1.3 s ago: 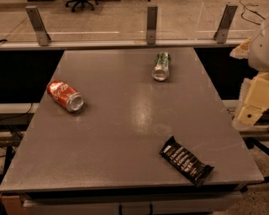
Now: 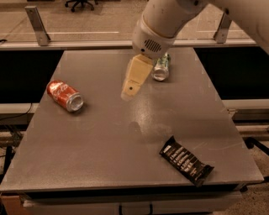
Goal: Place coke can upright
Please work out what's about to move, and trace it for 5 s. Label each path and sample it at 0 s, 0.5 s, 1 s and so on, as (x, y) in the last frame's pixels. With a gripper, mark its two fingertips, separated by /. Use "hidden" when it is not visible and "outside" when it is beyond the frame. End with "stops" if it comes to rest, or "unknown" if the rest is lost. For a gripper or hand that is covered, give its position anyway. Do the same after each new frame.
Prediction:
red coke can: (65, 96) (65, 96) (65, 96) (65, 96) (65, 96) (65, 95) (67, 91) (74, 79) (78, 67) (80, 61) (83, 61)
robot gripper: (125, 98)/(140, 45) (86, 94)/(102, 44) (62, 98)/(82, 52) (49, 105)/(74, 63) (46, 107)/(76, 73) (47, 108)/(74, 81) (55, 100)/(73, 80) (58, 85)/(77, 67) (58, 69)/(76, 53) (61, 64)/(76, 45) (67, 63)/(78, 42)

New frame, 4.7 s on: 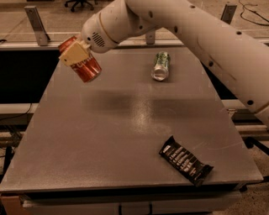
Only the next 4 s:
red coke can: (80, 59) (85, 62) (90, 65) (96, 73) (103, 82) (107, 89) (111, 95) (114, 99) (114, 98)
robot gripper: (62, 62)/(76, 43) (69, 64)/(79, 42) (77, 68)/(84, 44) (84, 76)/(90, 52) (92, 85)/(97, 62) (99, 93)/(103, 68) (106, 101)/(109, 75) (117, 109)/(114, 77) (138, 118)/(119, 70)

